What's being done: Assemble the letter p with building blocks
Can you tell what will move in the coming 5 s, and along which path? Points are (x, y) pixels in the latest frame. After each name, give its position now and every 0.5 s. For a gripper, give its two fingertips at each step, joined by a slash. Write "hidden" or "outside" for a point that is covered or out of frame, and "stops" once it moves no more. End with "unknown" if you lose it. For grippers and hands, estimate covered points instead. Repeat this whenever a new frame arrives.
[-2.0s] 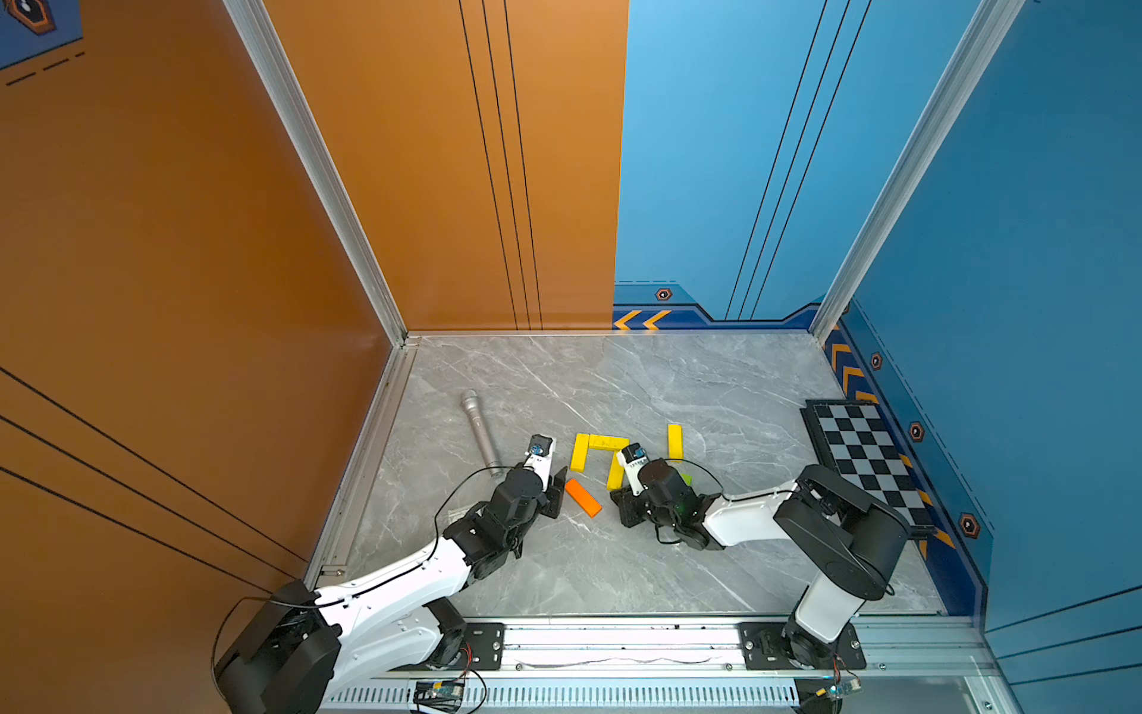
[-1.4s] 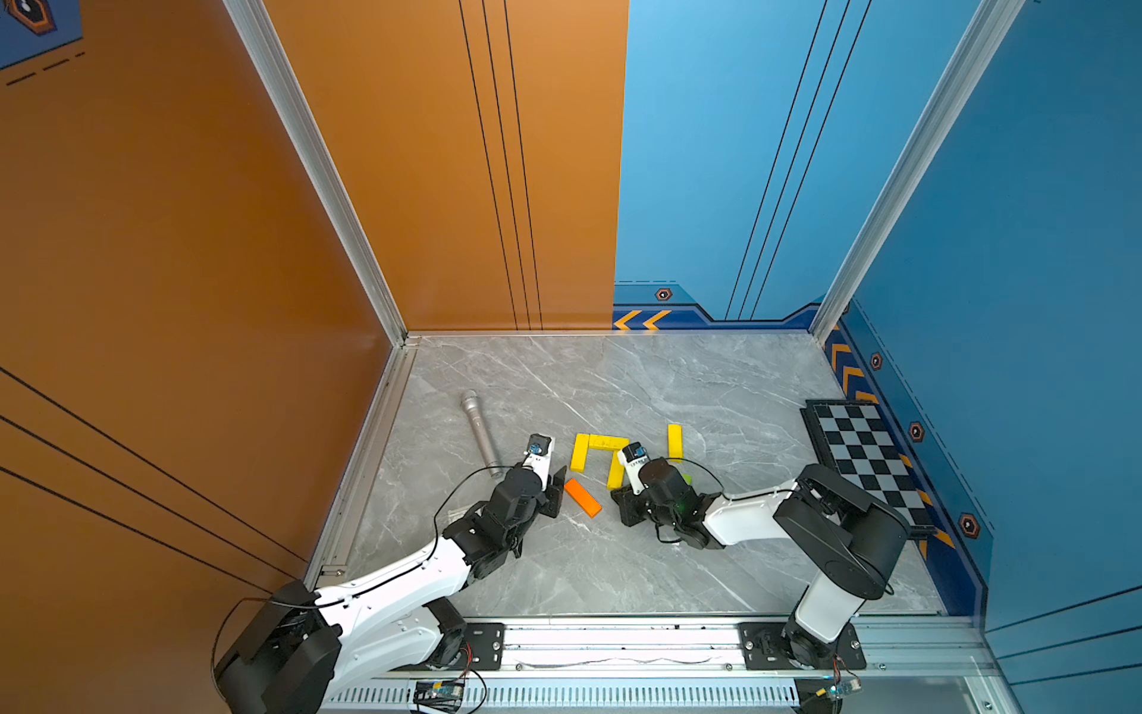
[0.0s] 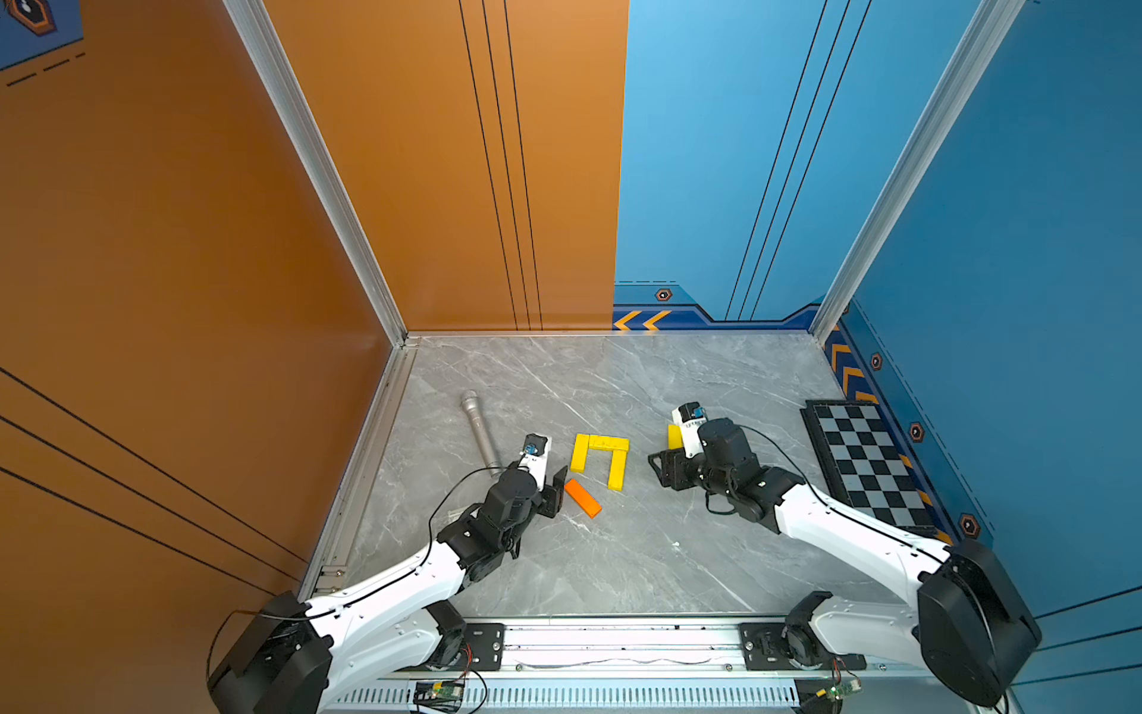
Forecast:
yellow block 2: (674, 443) (674, 443) (674, 443) (672, 450) (667, 469) (661, 487) (644, 505) (623, 512) (601, 509) (587, 502) (576, 493)
orange block: (583, 498) (583, 498) (583, 498) (583, 498) (583, 498) (583, 498) (583, 498) (583, 498) (575, 499) (566, 500) (557, 500)
green block: hidden (678, 478) (678, 478) (679, 481) (680, 489) (681, 497) hidden hidden hidden hidden (683, 502)
robot's left gripper: (539, 459)/(566, 468) (534, 459)/(566, 469) (532, 458)/(564, 468) (531, 458)/(563, 467) (530, 458)/(562, 467) (530, 459)/(562, 469) (530, 459)/(562, 468) (530, 459)/(562, 468) (526, 459)/(558, 468) (515, 457)/(548, 463) (506, 458)/(540, 464)
robot's right gripper: (648, 460)/(674, 454) (668, 432)/(693, 430) (667, 435)/(689, 434) (666, 440)/(684, 439) (666, 446)/(678, 445) (651, 481)/(664, 478) (637, 509)/(651, 504) (621, 523)/(635, 517) (594, 521)/(607, 515) (578, 513)/(591, 506) (573, 503)/(585, 495)

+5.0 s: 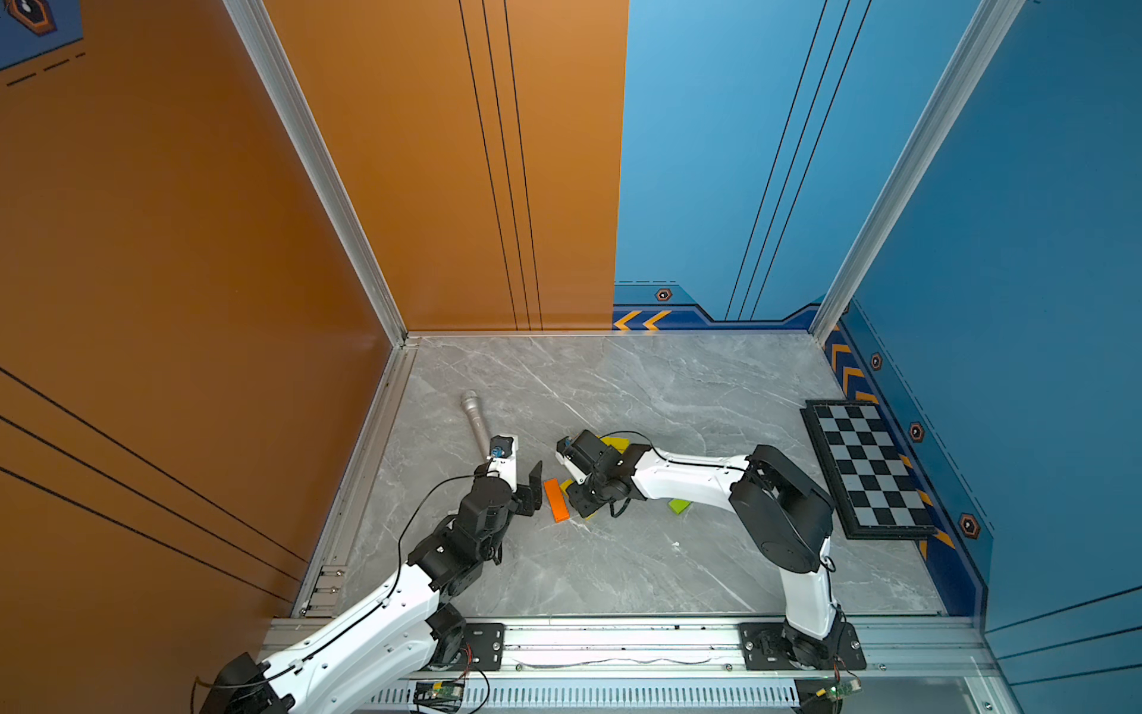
robot's right gripper: (573, 503)/(585, 495) (585, 490)/(596, 479) (586, 490)/(599, 476) (594, 506)/(612, 484) (604, 503)/(625, 485) (620, 517)/(626, 513) (610, 516)/(611, 516) (607, 507)/(608, 506) (609, 499)/(609, 498) (610, 492)/(611, 492) (609, 486)/(610, 485)

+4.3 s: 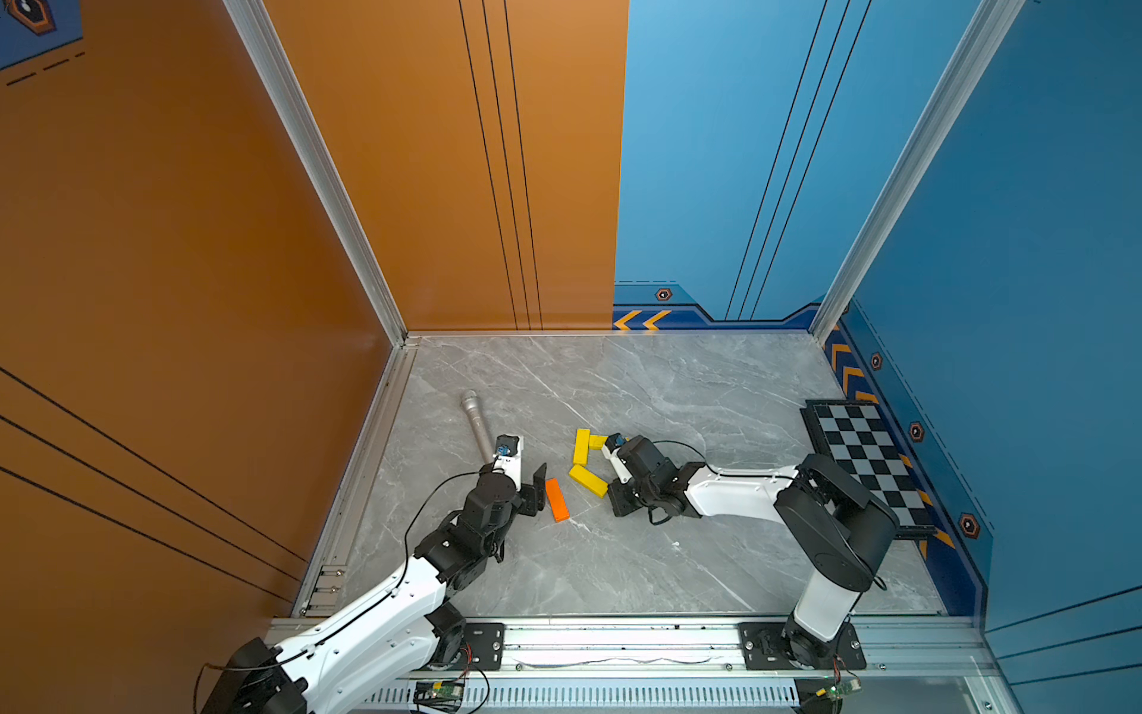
robot's right gripper: (610, 494)/(611, 493) (609, 486)/(610, 486) (601, 488)/(602, 487) (595, 501)/(596, 501) (599, 496)/(600, 495) (605, 488)/(606, 488) (605, 488)/(616, 484) (626, 464)/(635, 462) (634, 470)/(641, 469) (625, 487)/(631, 485) (631, 479)/(636, 478)

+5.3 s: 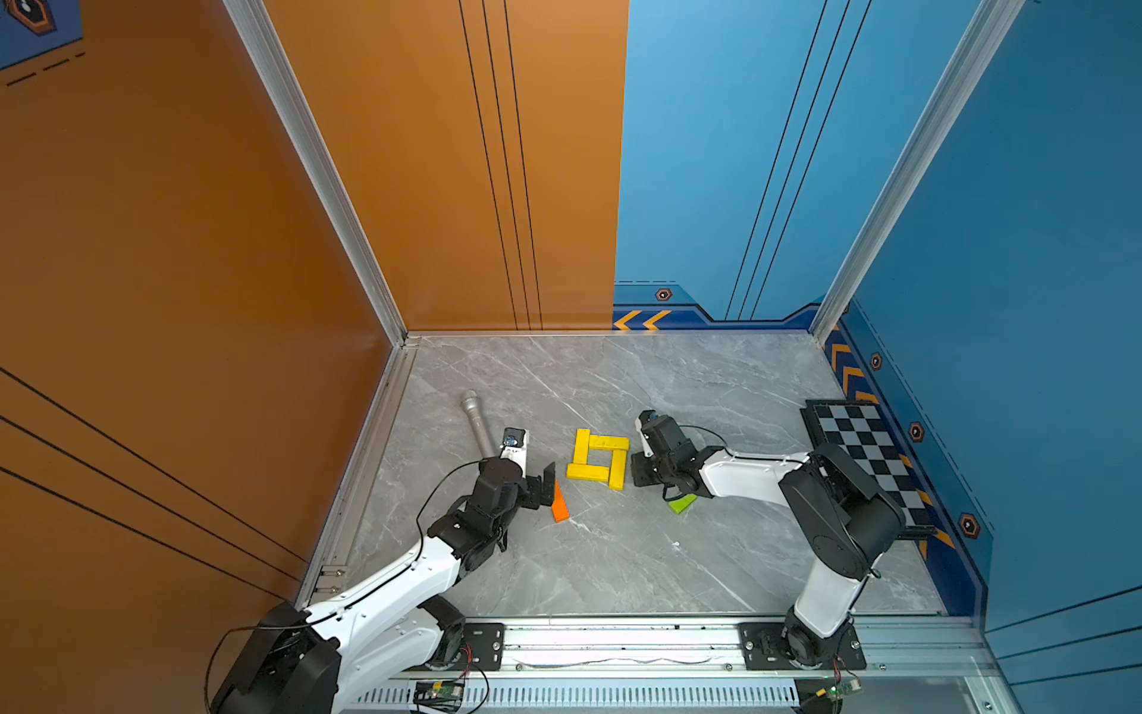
robot's left gripper: (509, 457)/(553, 465) (509, 457)/(553, 465) (509, 457)/(553, 465) (507, 460)/(552, 468) (509, 490)/(543, 491) (521, 502)/(554, 499) (535, 502)/(567, 500) (547, 498)/(568, 499) (554, 500)/(569, 501) stops
robot's right gripper: (633, 467)/(637, 466) (628, 464)/(632, 463) (625, 464)/(628, 464) (630, 469)/(640, 468) (640, 471)/(666, 465) (648, 487)/(687, 477) (654, 490)/(693, 481) (657, 490)/(696, 482) stops

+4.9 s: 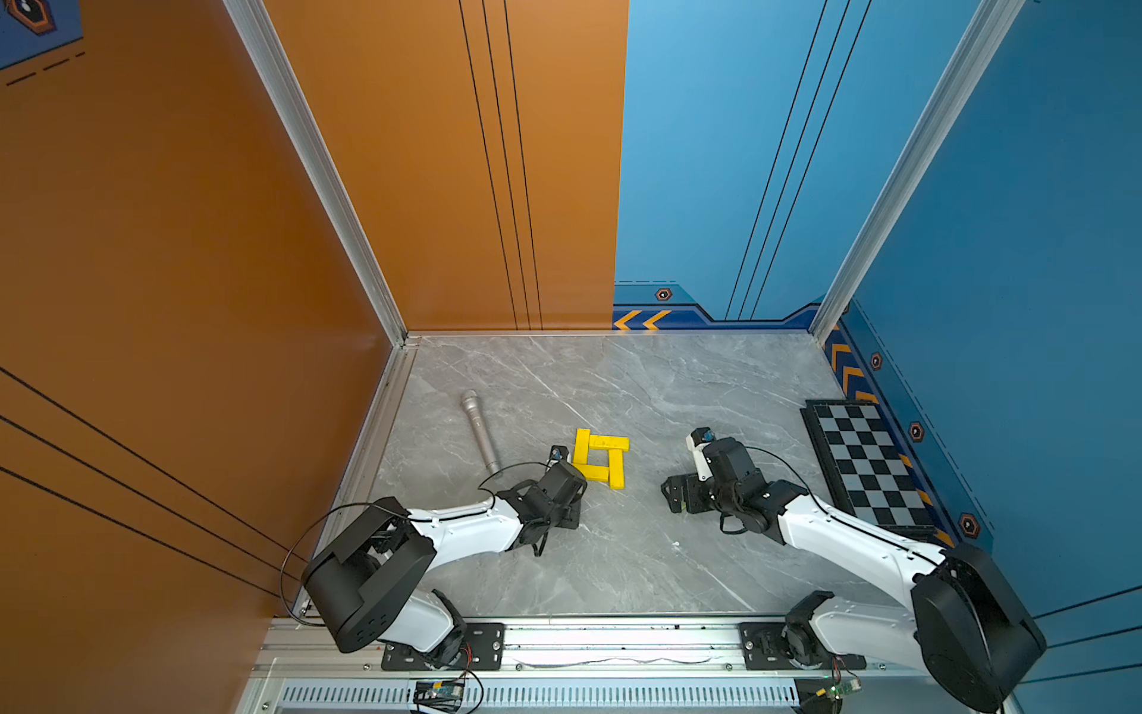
robot's left gripper: (560, 500)/(574, 502) (565, 497)/(578, 500) (557, 495)/(590, 500) (549, 481)/(594, 492) (508, 470)/(553, 474) stops
robot's right gripper: (663, 489)/(702, 482) (663, 489)/(703, 482) (662, 489)/(702, 483) (662, 488)/(692, 482) (642, 486)/(643, 485) (620, 486)/(621, 486) (625, 486)/(626, 486) (641, 471)/(641, 471) (636, 464)/(637, 464) stops

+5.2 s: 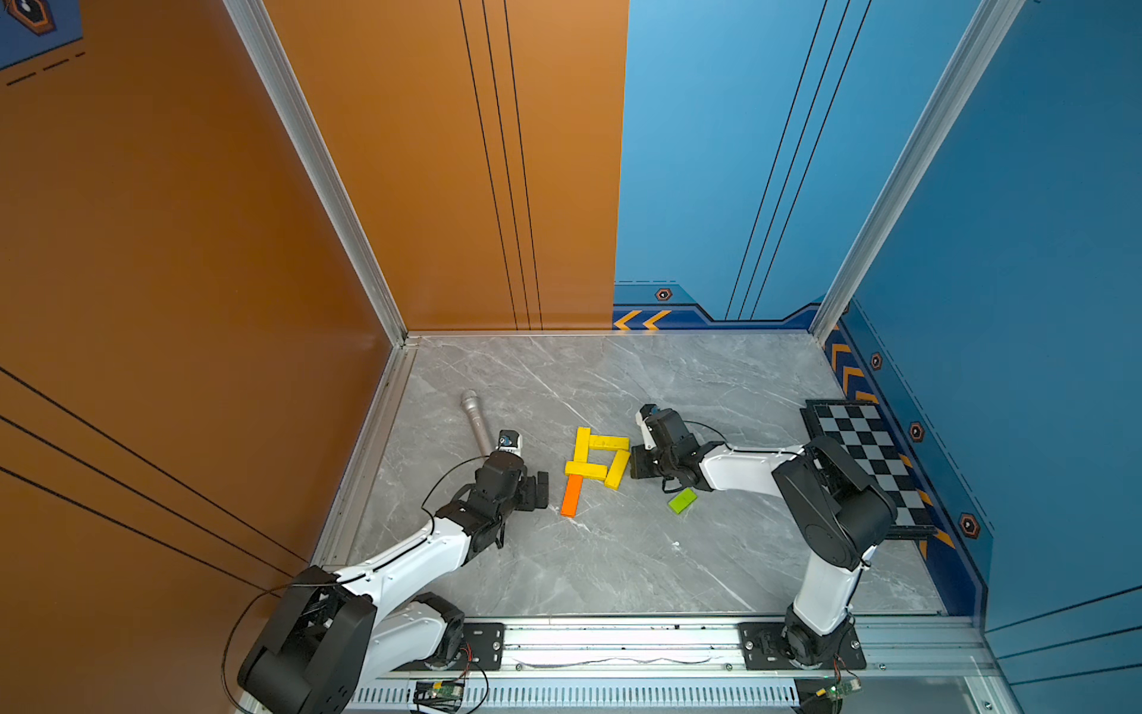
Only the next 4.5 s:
robot's right gripper: (631, 460)/(632, 460) (630, 458)/(631, 458) (627, 456)/(628, 456) (627, 456)/(628, 456) (627, 456)/(628, 456) (646, 453)/(663, 451) (677, 495)/(695, 495) (673, 497)/(694, 499) (671, 494)/(686, 495) (647, 506)/(659, 506)

